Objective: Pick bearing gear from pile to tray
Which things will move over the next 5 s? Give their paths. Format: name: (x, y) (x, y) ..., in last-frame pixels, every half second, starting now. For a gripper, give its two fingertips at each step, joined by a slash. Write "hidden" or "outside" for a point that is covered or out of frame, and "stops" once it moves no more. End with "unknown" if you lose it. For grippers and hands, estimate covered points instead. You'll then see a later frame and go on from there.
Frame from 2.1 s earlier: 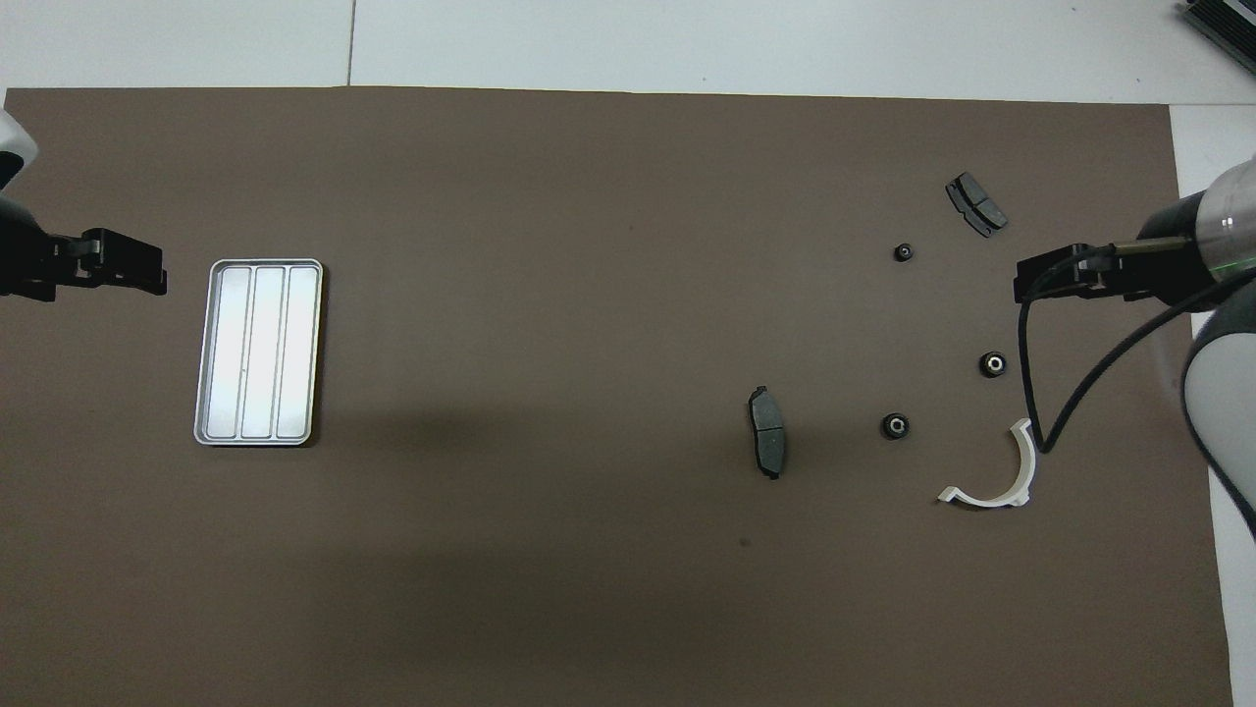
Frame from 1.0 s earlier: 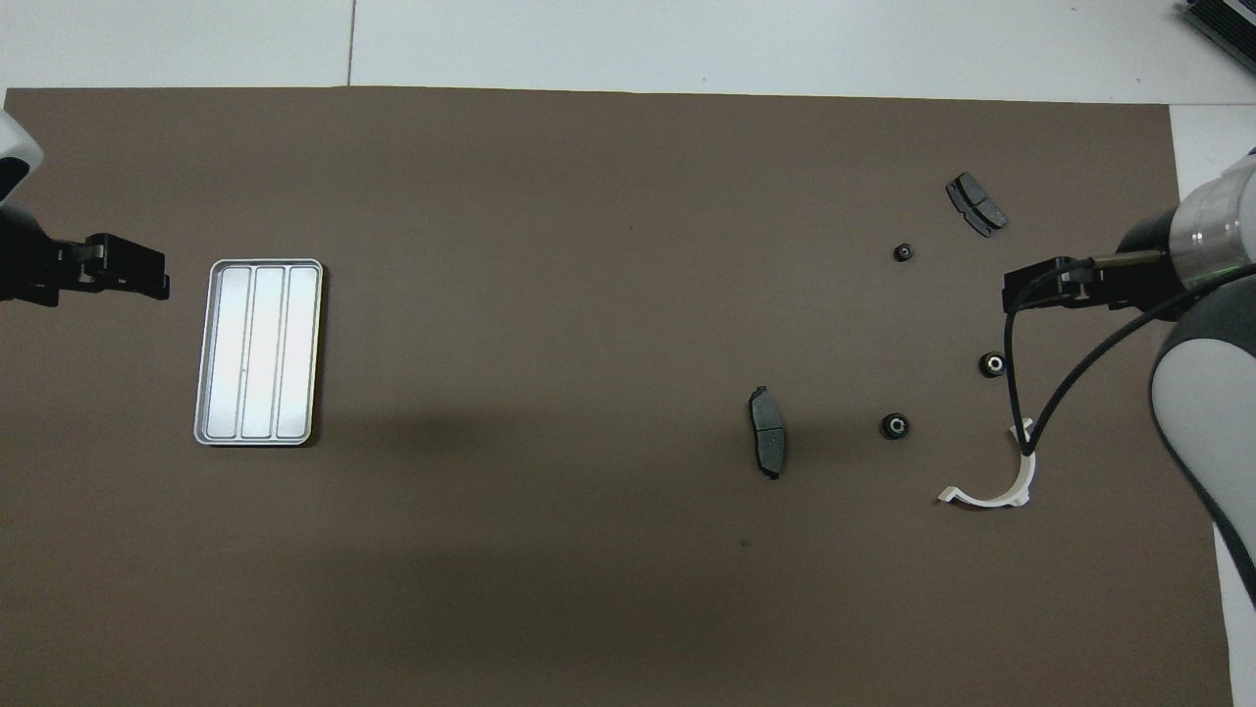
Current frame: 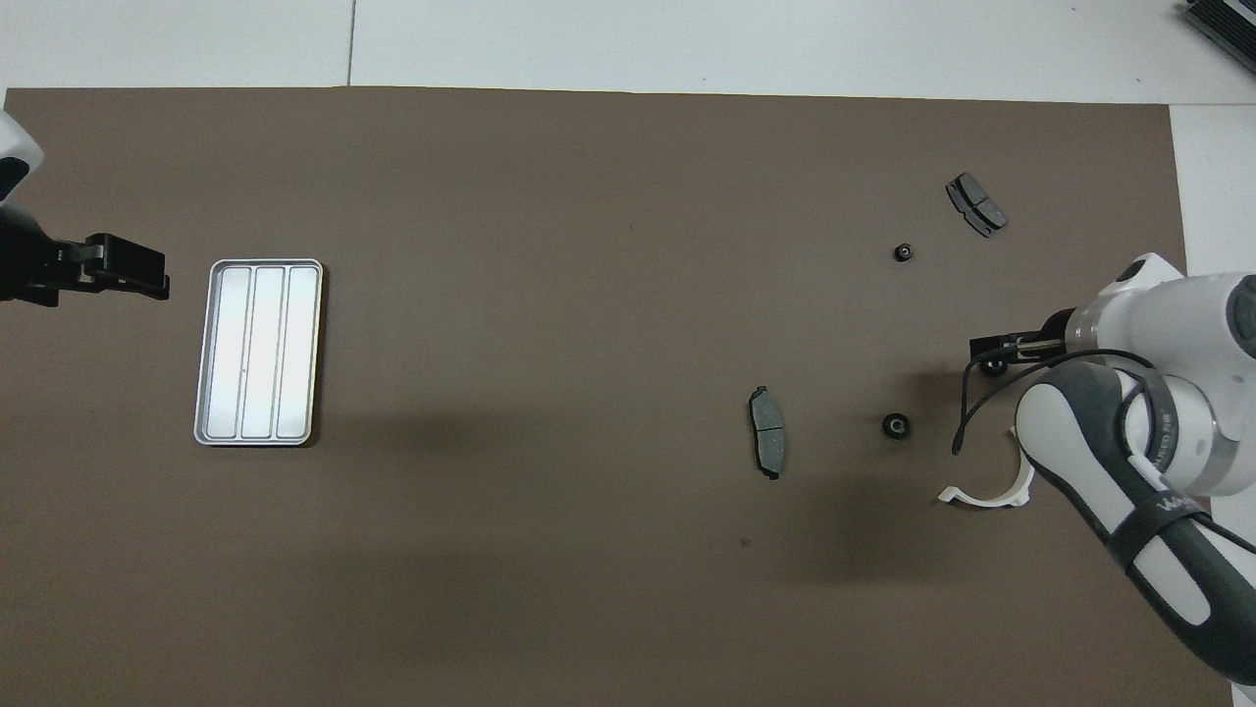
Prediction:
black bearing gear with silver centre: (993, 363) (993, 363) (993, 363) (993, 362) (926, 357) (761, 352) (629, 363) hidden hidden hidden (589, 355)
robot's left gripper: (153, 285)/(47, 292) (153, 285)/(47, 292) (153, 285)/(47, 292) (153, 285)/(47, 292) (153, 285)/(47, 292) (153, 284)/(47, 291) (132, 278)/(28, 289) (237, 273)/(141, 282) (418, 244)/(336, 257) (570, 279)/(498, 285) (601, 318)/(535, 319)
robot's right gripper: (1043, 349)/(975, 352) (1028, 355)/(969, 357) (1014, 359)/(981, 360) (1006, 351)/(981, 352) (880, 323)/(854, 322) (719, 327)/(693, 324) (630, 334)/(605, 332) (611, 356)/(571, 355) (695, 309)/(624, 300) (819, 348)/(749, 344) (912, 367)/(845, 367)

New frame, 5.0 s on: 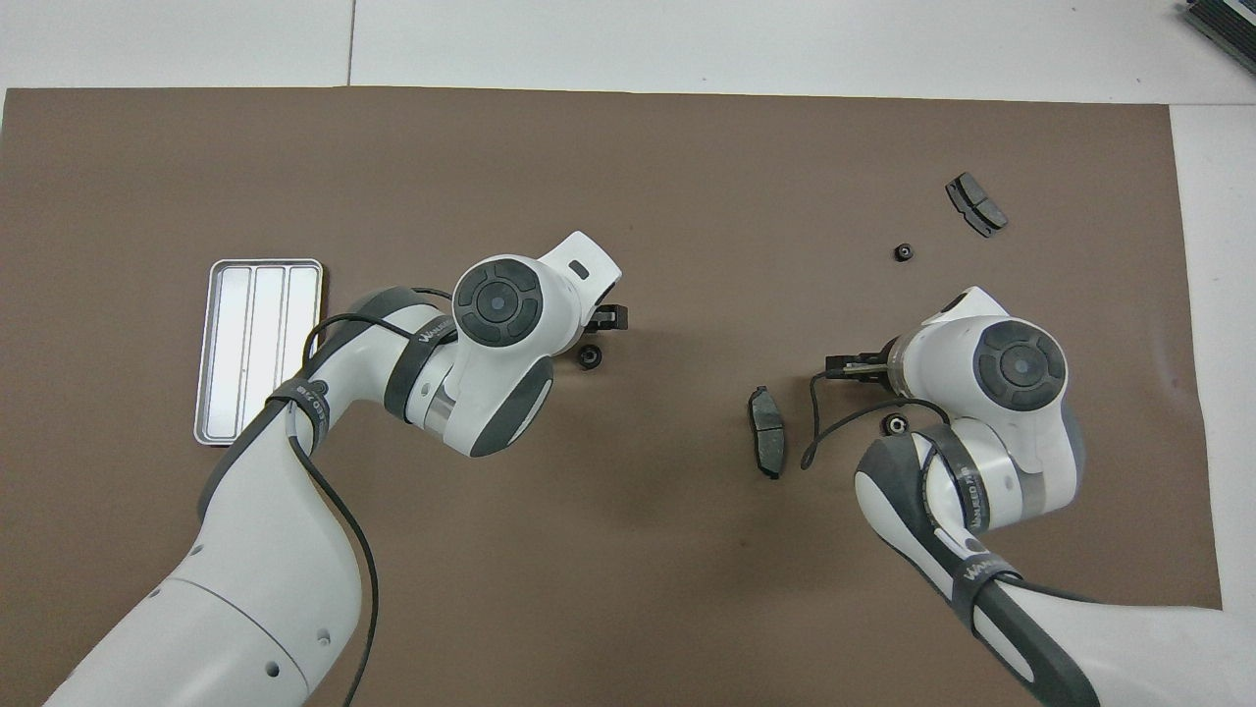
black bearing gear with silver centre: (589, 355) hidden hidden (457, 269) (384, 290) (251, 329) (249, 350) (253, 353) hidden hidden hidden
black bearing gear with silver centre: (895, 426) (895, 426) (895, 426) (895, 426) (906, 417) (927, 402) (813, 368) (663, 339) (607, 340) (596, 351) (595, 353)
robot's left gripper: (600, 314)/(534, 315) (616, 352)/(551, 349) (593, 355)/(566, 353) (555, 322)/(529, 324) (295, 250)/(266, 255) (230, 331)/(203, 331) (251, 334)/(189, 333) (348, 275)/(277, 284) (480, 231)/(422, 259) (537, 210)/(489, 238) (610, 264)/(564, 278)
robot's right gripper: (909, 366)/(841, 366) (918, 391)/(852, 390) (916, 404)/(855, 408) (923, 419)/(870, 424) (908, 424)/(883, 426) (890, 381)/(865, 383) (760, 344)/(734, 343) (649, 332)/(624, 327) (614, 354)/(586, 350) (686, 305)/(617, 293) (854, 248)/(783, 240)

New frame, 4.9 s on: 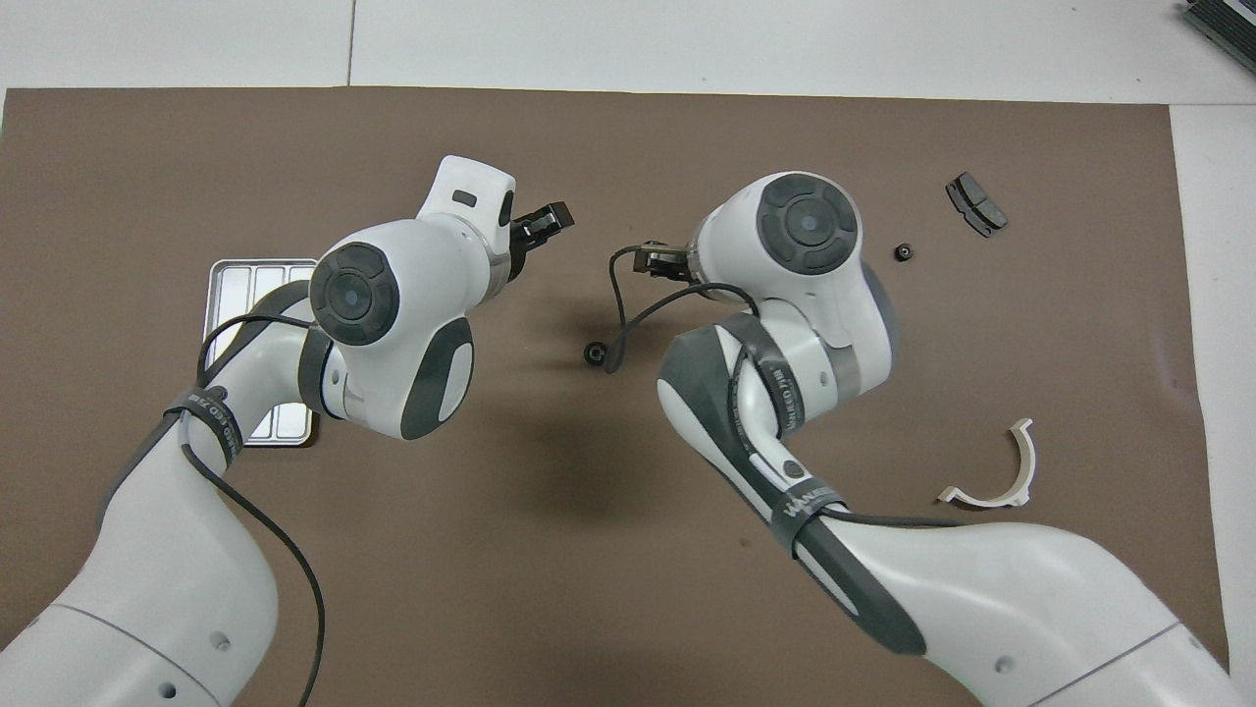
black bearing gear with silver centre: (595, 353) (595, 353) (595, 353) hidden hidden (312, 277) (259, 326) (259, 384) (259, 387) (259, 387) hidden
small black bearing gear: (903, 251) (903, 251) (903, 251) (903, 251) (903, 251) hidden hidden hidden hidden (600, 367) (600, 367)
robot's left gripper: (601, 250)/(557, 267) (606, 301)/(560, 307) (613, 338)/(573, 339) (605, 348)/(579, 348) (557, 302)/(531, 305) (329, 267)/(300, 268) (261, 347)/(234, 342) (278, 382)/(232, 374) (292, 334)/(219, 319) (434, 295)/(360, 296) (596, 318)/(527, 315)
robot's right gripper: (818, 256)/(746, 248) (950, 229)/(880, 221) (942, 238)/(881, 232) (928, 248)/(889, 244) (912, 250)/(896, 248) (886, 235)/(869, 234) (709, 290)/(691, 290) (617, 348)/(600, 349) (634, 350)/(589, 352) (746, 282)/(672, 271) (947, 237)/(865, 215)

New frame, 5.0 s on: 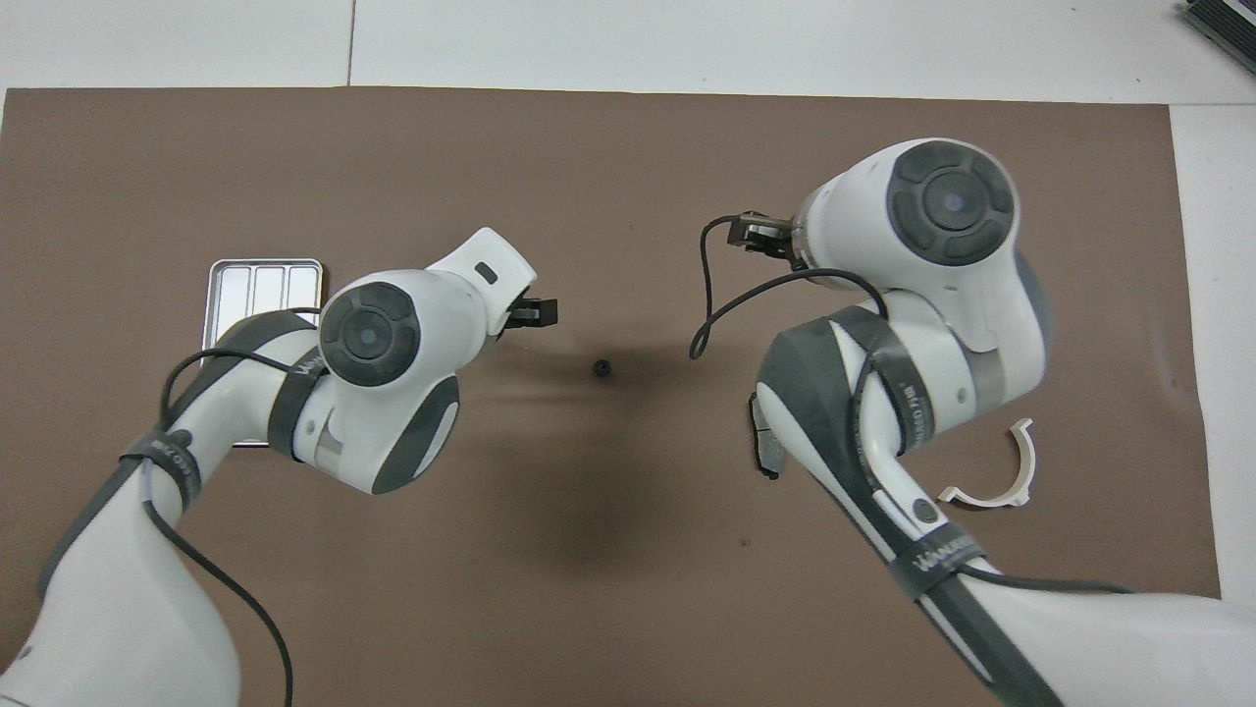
small black bearing gear: (600, 367) (600, 367) hidden hidden hidden (397, 284) (261, 336) (214, 373) stops
robot's left gripper: (591, 317)/(522, 314) (620, 339)/(570, 333) (624, 356)/(581, 351) (610, 365)/(592, 363) (549, 316)/(531, 316) (323, 260)/(303, 262) (203, 324)/(183, 322) (227, 330)/(157, 320) (157, 296)/(69, 283) (86, 289)/outside (104, 281)/outside
robot's right gripper: (930, 239)/(848, 217) (1127, 240)/(1031, 224) (1192, 298)/(1088, 278) (1179, 306)/(1075, 287) (1151, 305)/(1047, 291) stops

